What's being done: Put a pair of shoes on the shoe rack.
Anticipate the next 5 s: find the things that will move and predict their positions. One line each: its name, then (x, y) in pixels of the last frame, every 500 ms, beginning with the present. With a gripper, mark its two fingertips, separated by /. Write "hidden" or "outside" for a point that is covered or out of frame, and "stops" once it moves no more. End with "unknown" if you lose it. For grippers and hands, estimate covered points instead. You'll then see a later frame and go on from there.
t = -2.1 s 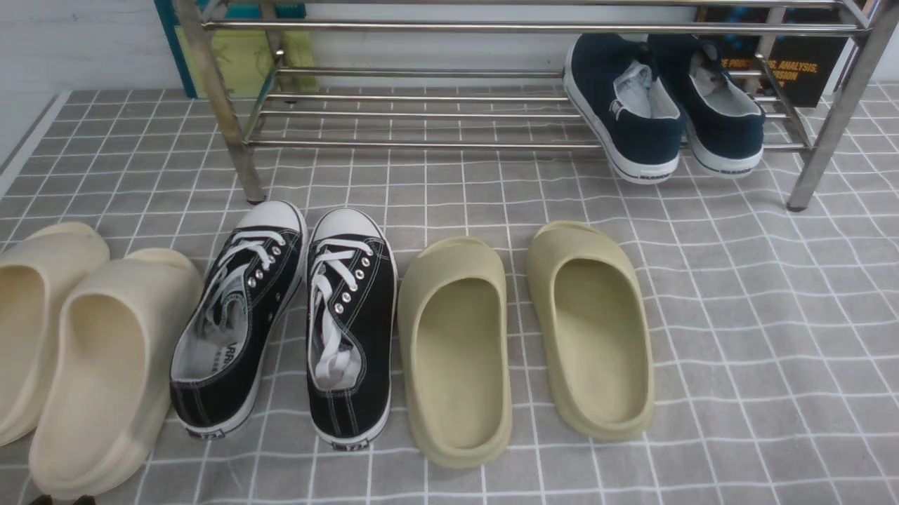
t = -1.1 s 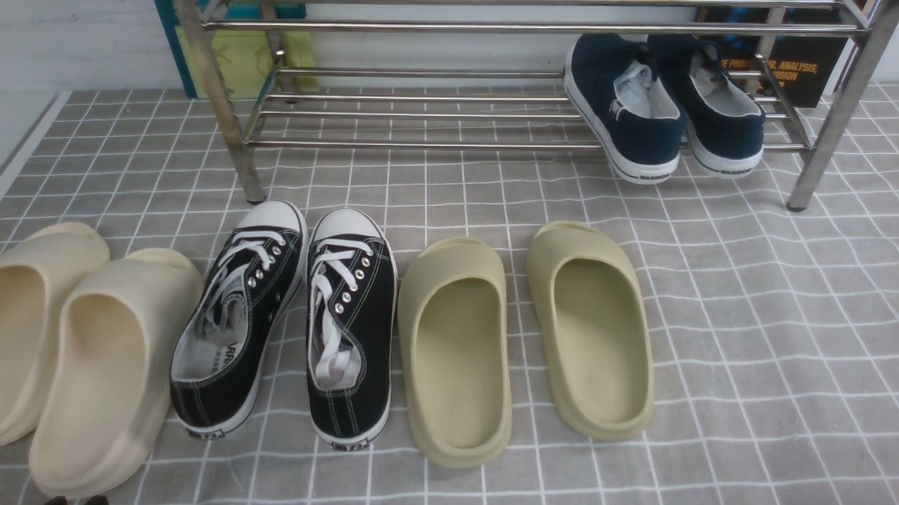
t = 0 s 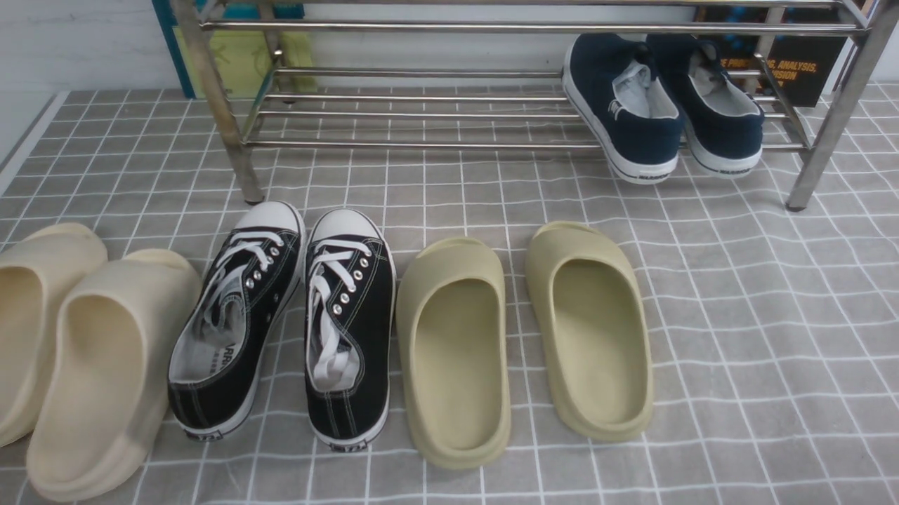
black canvas sneaker with white laces: (236, 320) (236, 320) (236, 320) (236, 320) (234, 310) (253, 241) (303, 153) (348, 135) (351, 146) (347, 136) (342, 126)
robot's left gripper: outside outside (154, 233)/(155, 233) (206, 298)/(213, 297) (208, 326)/(222, 325) (219, 217)/(219, 217) (290, 134)/(290, 134) (337, 142)/(337, 142) (337, 154)/(337, 154) (326, 95)/(341, 92) (296, 93)/(334, 83)

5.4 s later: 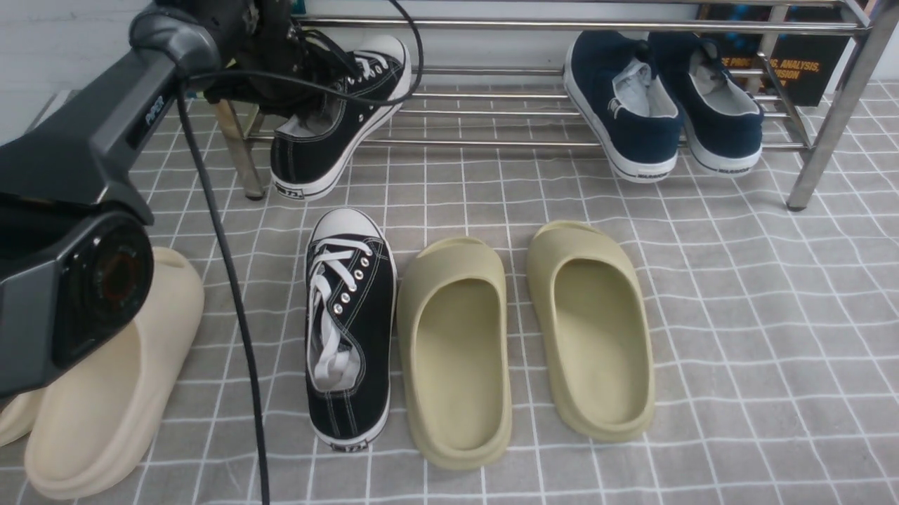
black canvas sneaker with white laces: (339, 118) (339, 108) (323, 102) stops
black canvas sneaker with white laces: (350, 328) (350, 328) (350, 328) (350, 328) (350, 328) (349, 328) (348, 329) (346, 329) (353, 303) (373, 237) (393, 170)
robot's left gripper: (317, 112)/(321, 111) (321, 95)/(321, 95) (306, 81)/(318, 78) (291, 66)/(319, 61) (368, 158)/(368, 158) (353, 132)/(353, 132) (352, 286)/(352, 286) (322, 333)/(374, 319) (363, 343)/(366, 342) (354, 247)/(357, 247) (412, 181)/(415, 181)

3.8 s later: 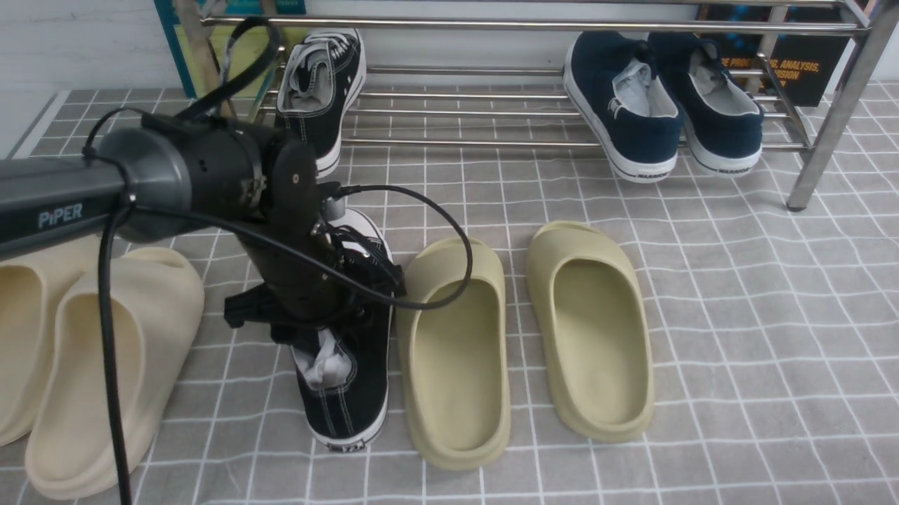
black canvas sneaker with white laces: (346, 330) (365, 263) (385, 197) (405, 130) (406, 114) (403, 104) stops
robot's left gripper: (337, 355)/(377, 345) (349, 295)/(352, 294) (396, 187)/(399, 187) (438, 113)/(441, 112) (435, 88)/(438, 88) (417, 78)/(453, 77) (420, 69)/(420, 69) (310, 12)/(310, 12) (140, 284)/(140, 284) (110, 405)/(110, 405) (106, 432)/(106, 432)

